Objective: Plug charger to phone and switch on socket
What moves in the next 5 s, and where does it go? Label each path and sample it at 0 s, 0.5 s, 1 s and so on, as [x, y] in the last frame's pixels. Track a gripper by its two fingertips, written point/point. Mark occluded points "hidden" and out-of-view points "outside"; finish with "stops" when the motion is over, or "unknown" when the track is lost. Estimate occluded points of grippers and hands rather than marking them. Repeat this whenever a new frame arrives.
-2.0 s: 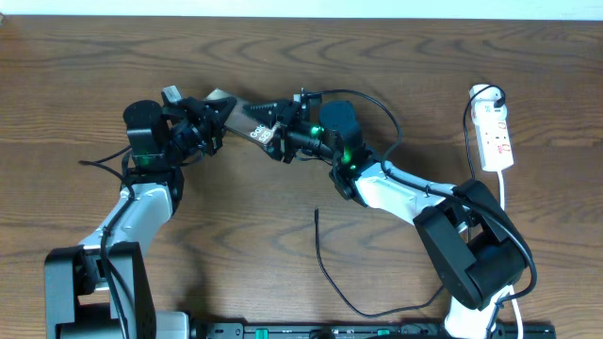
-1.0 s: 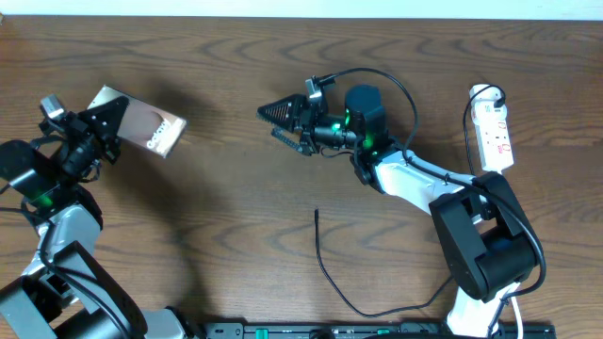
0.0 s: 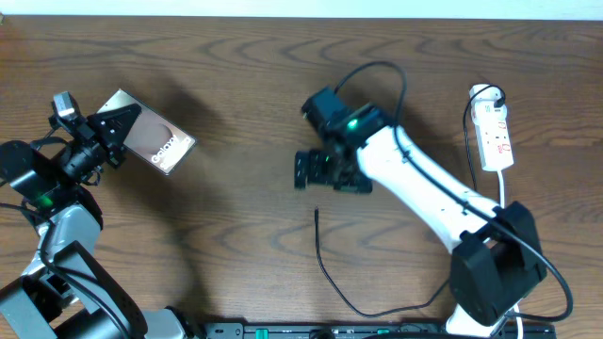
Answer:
robot's right gripper: [301, 186]/[346, 190] [305, 213]/[345, 217] [307, 220]/[338, 222] [307, 223]/[330, 224] [308, 226]/[328, 227] [310, 220]/[328, 222] [314, 220]/[324, 221] [319, 221]/[321, 222] [321, 225]/[321, 225] [334, 245]/[334, 245] [331, 248]/[331, 248]

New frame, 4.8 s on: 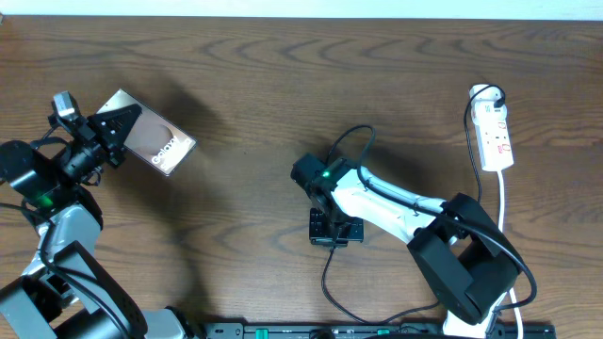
Galaxy smartphone: [147, 132] [147, 132] [148, 134] [156, 141] [176, 141] [194, 141] [199, 141] stops
black charger cable: [439, 303] [426, 283] [413, 262] [399, 242] stops
robot's left gripper: [137, 110]/[137, 109] [137, 110]/[137, 109] [139, 112]/[139, 111] [152, 118]/[152, 117] [179, 117]/[179, 117] [196, 118]/[196, 117] [202, 118]/[202, 118] stops
robot's right gripper: [333, 246]/[333, 246] [330, 249]/[330, 249] [247, 196]/[247, 196] [229, 202]/[229, 202] [230, 205]/[230, 205] [232, 207]/[232, 207] [234, 209]/[234, 209] [233, 208]/[233, 208] [231, 205]/[231, 205] stops

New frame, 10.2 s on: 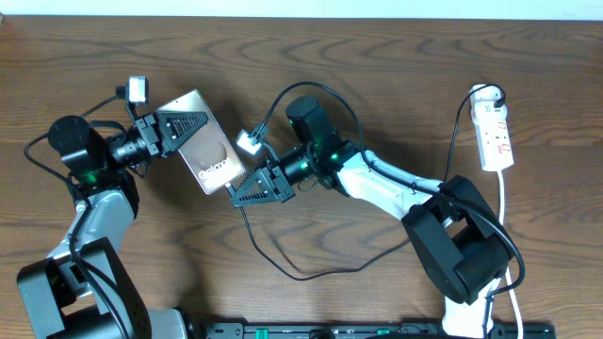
Galaxy smartphone: [202, 141] [199, 139] [202, 135] [203, 131] [202, 130] [202, 130] [206, 136] [207, 138] [169, 139] [170, 157] [169, 194]
black charger cable: [400, 246] [399, 243] [399, 242] [399, 243] [399, 243] [399, 243] [399, 243] [399, 243] [386, 235] [386, 240] [388, 254]
robot's left gripper: [205, 118]/[205, 118] [204, 116]/[204, 116] [210, 112]/[210, 112] [209, 111]/[209, 111] [209, 110]/[209, 110] [209, 110]/[209, 110] [214, 116]/[214, 116] [216, 119]/[216, 119] [172, 117]/[172, 117] [165, 136]/[165, 135] [161, 193]/[162, 191]
robot's right gripper: [233, 201]/[233, 201] [229, 197]/[229, 197] [230, 193]/[230, 193] [234, 184]/[234, 184] [233, 183]/[233, 183] [233, 183]/[233, 183] [233, 175]/[236, 170] [232, 174]/[239, 162] [262, 140]/[270, 136] [273, 131]/[284, 133] [273, 131]/[285, 133]

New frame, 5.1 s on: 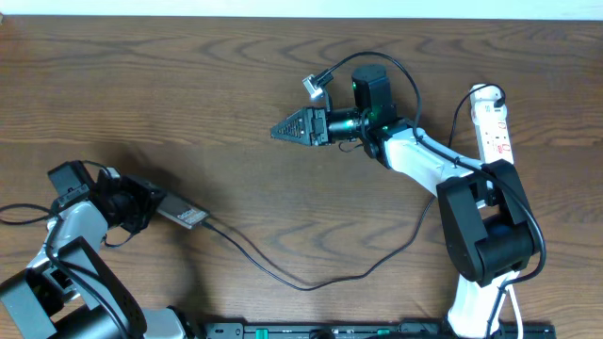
robot's left gripper: [158, 195]/[158, 194] [154, 204]/[154, 203] [151, 209]/[154, 202] [149, 212]/[156, 197] [148, 215]/[159, 191] [144, 216]/[159, 183] [133, 172]/[153, 147] [179, 131]/[210, 117] [218, 146]/[257, 137] stops
robot's right gripper: [273, 132]/[285, 133] [272, 132]/[284, 134] [272, 132]/[284, 134] [272, 132]/[284, 134] [272, 133]/[284, 134] [272, 133]/[284, 135] [274, 135]/[290, 140] [317, 123]/[352, 135] [490, 23]/[529, 46] [568, 76]/[597, 102] [510, 98]/[535, 116]

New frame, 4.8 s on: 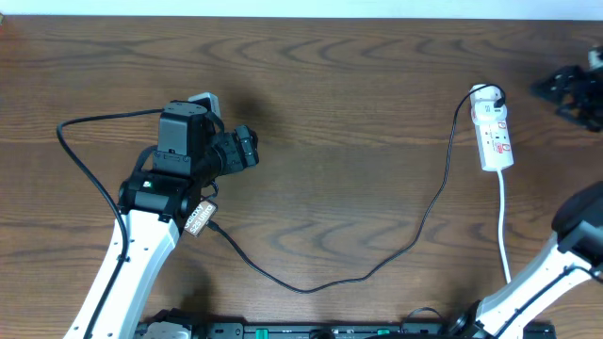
robot's right gripper: [531, 89]/[558, 110] [489, 110]/[515, 127] [480, 110]/[508, 125] [481, 109]/[510, 122] [475, 107]/[504, 120] [476, 106]/[504, 121] [473, 108]/[502, 123] [472, 108]/[501, 123] [470, 110]/[499, 124] [471, 112]/[500, 126] [495, 103]/[529, 120]

